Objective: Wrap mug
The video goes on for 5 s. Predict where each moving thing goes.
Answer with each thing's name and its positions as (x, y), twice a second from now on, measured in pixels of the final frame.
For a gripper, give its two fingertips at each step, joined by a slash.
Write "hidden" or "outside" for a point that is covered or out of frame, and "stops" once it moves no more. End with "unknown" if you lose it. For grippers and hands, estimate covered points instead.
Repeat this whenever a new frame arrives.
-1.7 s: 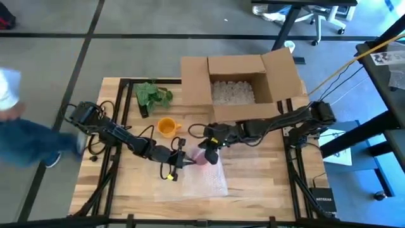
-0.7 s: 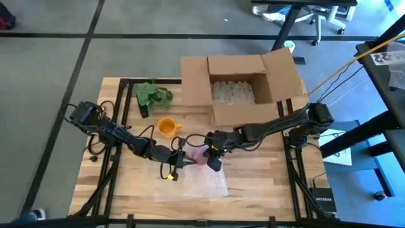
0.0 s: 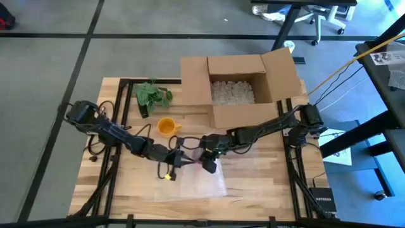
bubble wrap sheet: (190, 174) (189, 174) (191, 174) (196, 175) stops
left gripper: (196, 163)/(196, 161) (191, 161)/(190, 158) (191, 160)/(190, 156) (195, 160)/(194, 156) (193, 159)/(192, 155) (192, 158)/(192, 155) (189, 163)/(189, 161) (187, 168)/(187, 166) (189, 163)/(189, 161) (192, 161)/(192, 159) (198, 160)/(196, 157)
right gripper: (198, 160)/(200, 153) (198, 159)/(200, 154) (200, 157)/(202, 153) (204, 153)/(206, 150) (202, 154)/(204, 150) (201, 155)/(203, 151) (202, 155)/(203, 151) (202, 155)/(204, 151) (201, 155)/(202, 152) stops

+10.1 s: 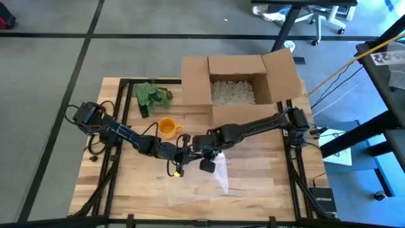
left gripper: (201, 156)/(200, 153) (201, 157)/(200, 153) (201, 157)/(200, 153) (201, 157)/(200, 153) (201, 151)/(200, 147) (201, 147)/(200, 143) (201, 156)/(199, 153) stops

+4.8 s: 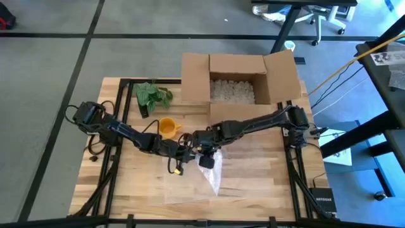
left gripper: (201, 156)/(200, 153) (200, 158)/(199, 156) (199, 161)/(198, 158) (199, 161)/(197, 158) (200, 156)/(199, 153) (201, 155)/(200, 152) (201, 155)/(200, 152) (199, 155)/(199, 153) (194, 160)/(194, 158) stops
right gripper: (199, 153)/(202, 148) (200, 154)/(203, 150) (201, 155)/(203, 152) (201, 156)/(203, 153) (200, 156)/(202, 153) (200, 158)/(202, 153) (199, 162)/(201, 156) stops

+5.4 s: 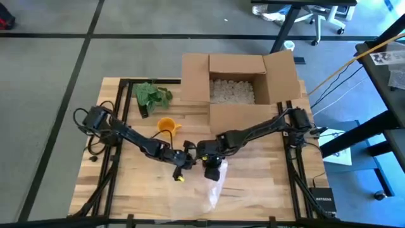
left gripper: (197, 164)/(196, 161) (187, 172)/(186, 170) (172, 173)/(172, 170) (165, 169)/(165, 167) (160, 171)/(160, 169) (164, 169)/(163, 167) (168, 167)/(167, 165) (173, 166)/(172, 164) (180, 165)/(179, 163) (185, 165)/(185, 163) (193, 169)/(193, 167)

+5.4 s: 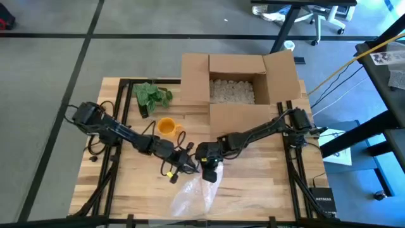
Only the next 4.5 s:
left gripper: (199, 172)/(199, 170) (200, 171)/(201, 168) (200, 170)/(201, 168) (197, 171)/(197, 169) (196, 169)/(196, 167) (198, 164)/(198, 162) (200, 161)/(200, 157) stops

